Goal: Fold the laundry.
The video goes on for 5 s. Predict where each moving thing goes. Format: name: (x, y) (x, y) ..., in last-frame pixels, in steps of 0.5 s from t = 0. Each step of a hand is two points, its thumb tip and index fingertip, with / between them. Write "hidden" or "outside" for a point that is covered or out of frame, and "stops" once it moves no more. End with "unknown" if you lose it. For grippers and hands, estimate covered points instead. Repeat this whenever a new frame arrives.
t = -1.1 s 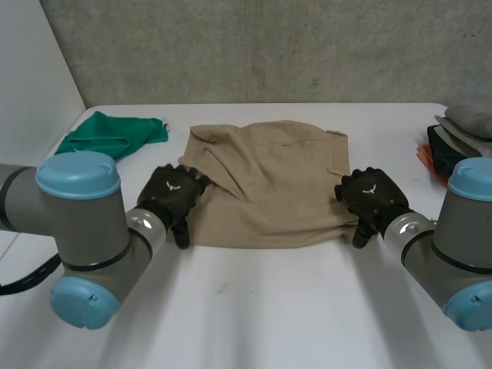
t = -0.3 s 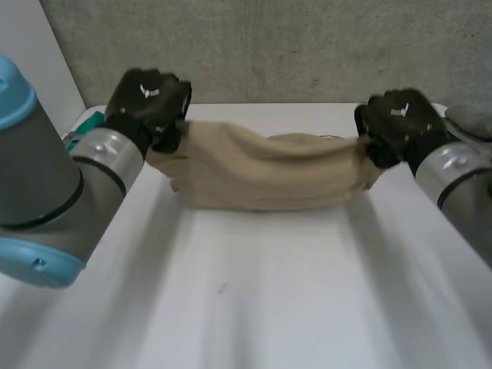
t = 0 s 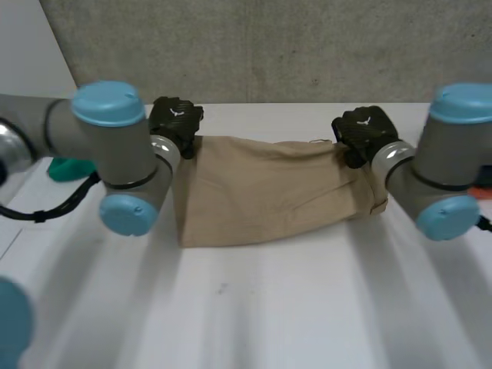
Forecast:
khaki shorts: (269, 189) (269, 196) (272, 186) (274, 177) (279, 177) (298, 161) (300, 144) (280, 109) (259, 109) (241, 158) (235, 182)
left robot hand: (189, 155)/(197, 135) (195, 197)/(212, 138) (201, 197)/(220, 146) (207, 167)/(221, 114) (225, 254)/(237, 197) (231, 238)/(238, 196) (234, 223)/(237, 196) outside outside (175, 179)/(186, 158) (173, 232)/(189, 207)
right robot hand: (352, 163)/(340, 143) (358, 194)/(337, 141) (377, 185)/(352, 151) (364, 124)/(352, 105) (364, 123)/(351, 105) (373, 101)/(358, 84) (379, 75)/(365, 61) (378, 30)/(367, 23) (367, 54)/(357, 47) (352, 176)/(337, 152) (360, 244)/(334, 193)

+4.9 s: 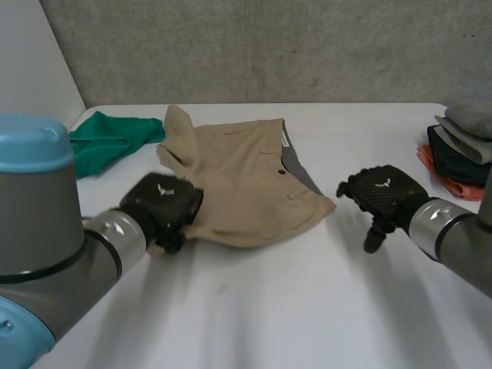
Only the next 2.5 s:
khaki shorts: (237, 183) (229, 176) (224, 176) (255, 212) (286, 184) (281, 27)
left robot hand: (174, 248)/(190, 221) (172, 171)/(185, 150) (171, 161)/(185, 141) (165, 234)/(181, 214) (159, 311)/(178, 291) outside
right robot hand: (370, 248)/(340, 193) (320, 225)/(310, 192) (310, 225)/(301, 199) (361, 266)/(336, 241) (416, 307)/(374, 281) outside

